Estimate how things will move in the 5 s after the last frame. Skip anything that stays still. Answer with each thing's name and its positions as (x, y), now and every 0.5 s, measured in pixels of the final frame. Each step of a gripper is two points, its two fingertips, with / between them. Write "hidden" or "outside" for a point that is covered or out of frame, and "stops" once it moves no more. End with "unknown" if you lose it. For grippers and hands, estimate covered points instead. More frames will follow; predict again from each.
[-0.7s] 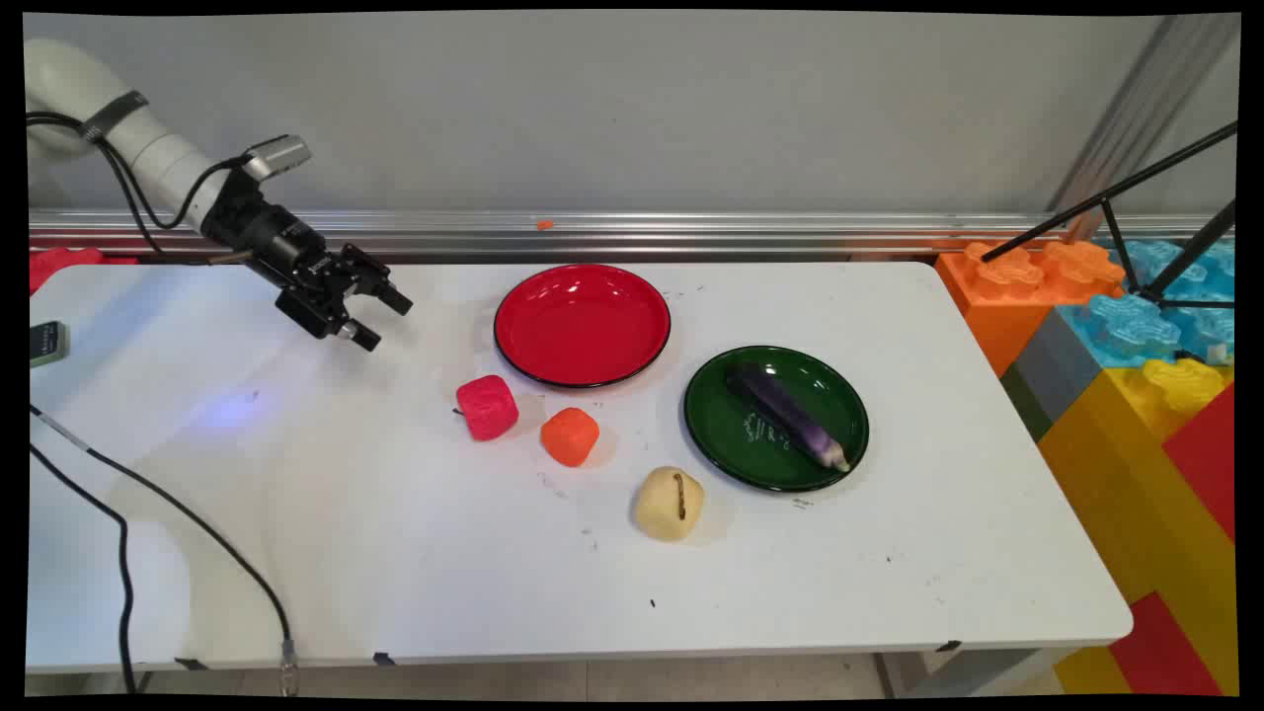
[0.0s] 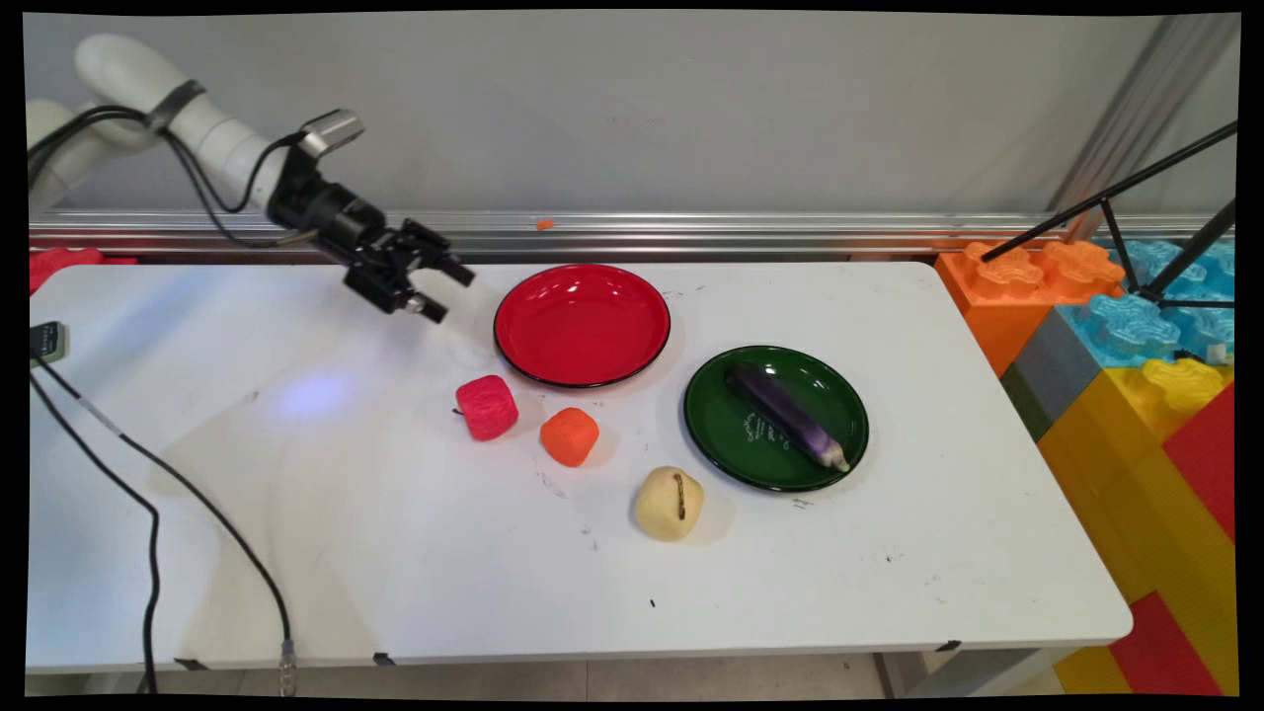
purple eggplant: (786, 415) (786, 415) (786, 415) (786, 415) (786, 415) (786, 415) (786, 415) (796, 409) (810, 400) stops
green plate: (776, 417) (776, 417) (776, 417) (776, 417) (776, 417) (776, 417) (776, 417) (788, 412) (804, 406) (807, 395) (805, 391)
black robot gripper: (442, 316)/(470, 280) (516, 327)/(546, 285) (591, 337)/(621, 289) (646, 366)/(684, 313) (689, 379)/(733, 330) (712, 390)/(763, 344) (712, 402)/(763, 354) (722, 401)/(768, 359) (737, 396)/(775, 365) (749, 372)/(768, 358) (752, 365)/(764, 355)

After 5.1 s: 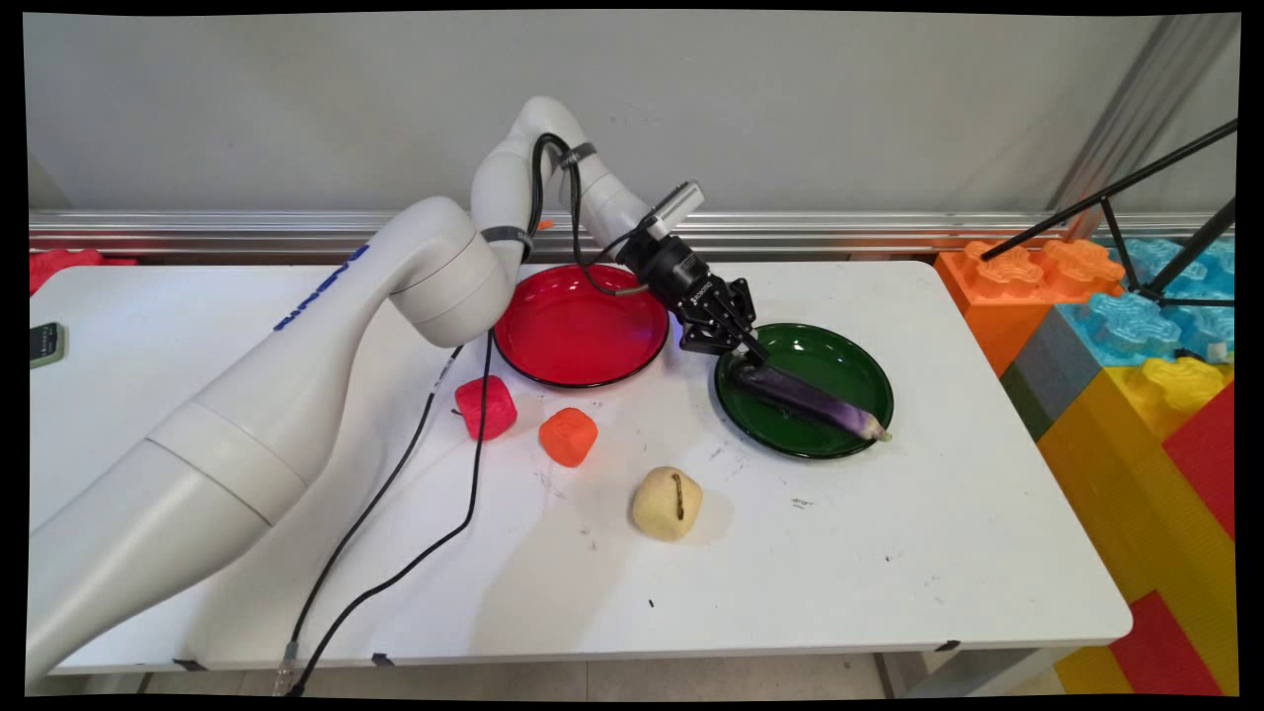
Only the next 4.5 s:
purple eggplant: (806, 401) (800, 395) (772, 379) (743, 362) (698, 353) (634, 360) (555, 390) (506, 421) (498, 443) (490, 466)
black robot gripper: (752, 365)/(764, 355) (745, 358)/(757, 348) (715, 341)/(727, 331) (684, 322)/(696, 313) (637, 312)/(649, 302) (572, 318)/(584, 307) (496, 346)/(508, 334) (449, 376)/(461, 364) (442, 398)/(455, 386) (436, 420)/(449, 408)

